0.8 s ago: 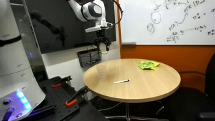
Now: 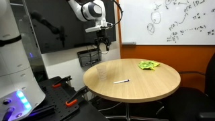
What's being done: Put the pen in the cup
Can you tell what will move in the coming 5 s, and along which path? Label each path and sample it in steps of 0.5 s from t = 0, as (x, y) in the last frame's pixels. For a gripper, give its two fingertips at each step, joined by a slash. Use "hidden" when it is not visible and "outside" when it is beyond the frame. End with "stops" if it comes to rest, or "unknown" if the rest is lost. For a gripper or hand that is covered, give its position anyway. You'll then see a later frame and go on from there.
white pen with dark cap: (121, 82) (121, 82) (121, 82) (121, 82) (121, 82) (121, 82) (121, 82) (120, 78) (116, 69) (110, 62) (107, 60)
gripper: (108, 51)/(99, 51) (108, 51)/(99, 51) (109, 52)/(100, 52) (119, 64)/(113, 62) (125, 76)/(120, 72) (129, 81)/(125, 77) (127, 82)/(126, 81) (127, 80)/(126, 79) (121, 67)/(119, 66) (113, 60)/(112, 59) (108, 58)/(106, 58)

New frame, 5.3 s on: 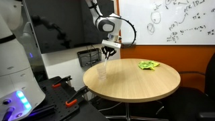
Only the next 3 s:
white pen with dark cap: (106, 60) (102, 58) (99, 56) (101, 59) (102, 62) (102, 69) (103, 72)
gripper: (108, 59)/(106, 58) (102, 56)/(101, 55) (100, 53)/(99, 52) (102, 56)/(101, 55) (103, 57)/(102, 57) (105, 59)/(101, 57) (107, 58)/(99, 54)

